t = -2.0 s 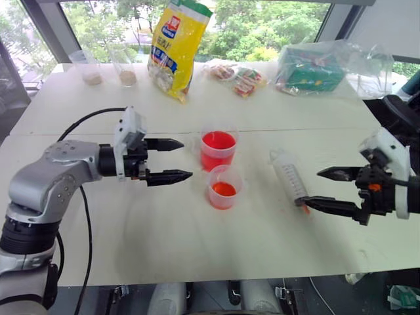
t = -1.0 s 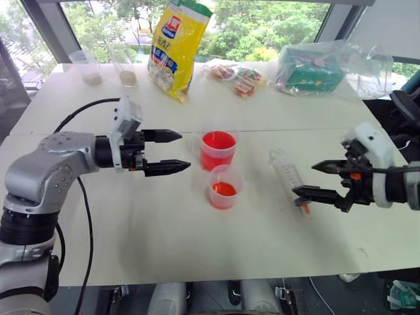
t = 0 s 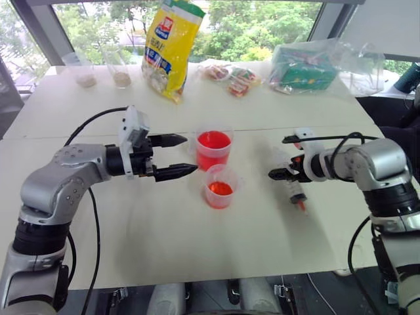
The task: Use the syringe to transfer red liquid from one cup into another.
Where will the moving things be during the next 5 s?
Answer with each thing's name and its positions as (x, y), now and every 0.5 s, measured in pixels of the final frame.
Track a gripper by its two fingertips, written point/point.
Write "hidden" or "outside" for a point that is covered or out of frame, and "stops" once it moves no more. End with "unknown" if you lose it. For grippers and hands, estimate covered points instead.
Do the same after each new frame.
clear plastic syringe: (287, 176) (289, 175) (251, 53) (226, 99) (220, 119) stops
left gripper: (188, 140)/(198, 167) (186, 135)/(198, 163) (183, 118)/(193, 146) (182, 104)/(195, 132) (213, 85)/(226, 113) (215, 90)/(230, 118) (208, 85)/(219, 114) (220, 89)/(232, 116) (223, 93)/(226, 96) (223, 89)/(227, 92) (224, 84)/(227, 88)
right gripper: (287, 165)/(268, 175) (282, 164)/(272, 169) (266, 34)/(234, 39) (235, 87)/(212, 91) (227, 108)/(207, 116) stops

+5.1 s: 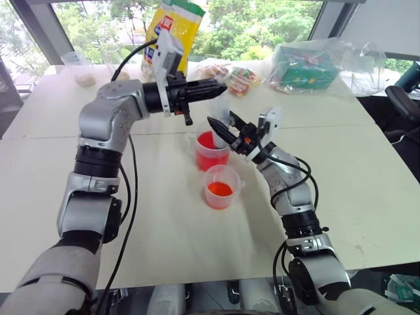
clear plastic syringe: (220, 117) (219, 114) (217, 110) (221, 95) (230, 96) (222, 136) (220, 141) stops
left gripper: (224, 83)/(227, 87) (219, 77)/(227, 90) (214, 71)/(227, 96) (195, 67)/(210, 94) (187, 64)/(203, 89) (198, 69)/(211, 94) (208, 76)/(218, 99) (223, 92)/(227, 97) (222, 95)/(225, 99) (220, 98)/(224, 105) (210, 85)/(220, 104)
right gripper: (228, 110)/(207, 117) (226, 107)/(205, 115) (224, 105)/(203, 113) (231, 92)/(207, 98) (240, 93)/(214, 98) (230, 130)/(208, 139) (226, 134)/(204, 146) (229, 134)/(207, 145) (226, 132)/(204, 144) (227, 131)/(204, 143) (228, 129)/(206, 139)

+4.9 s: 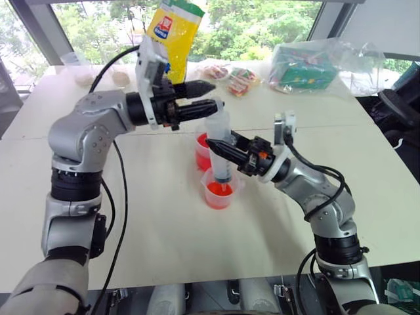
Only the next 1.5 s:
clear plastic syringe: (220, 143) (240, 118) (276, 116) (291, 165)
left gripper: (216, 87)/(224, 104) (193, 87)/(206, 112) (187, 106)/(199, 132) (191, 119)/(202, 146)
right gripper: (227, 129)/(205, 140) (248, 104)/(225, 111) (280, 103)/(261, 107) (287, 154)/(274, 158)

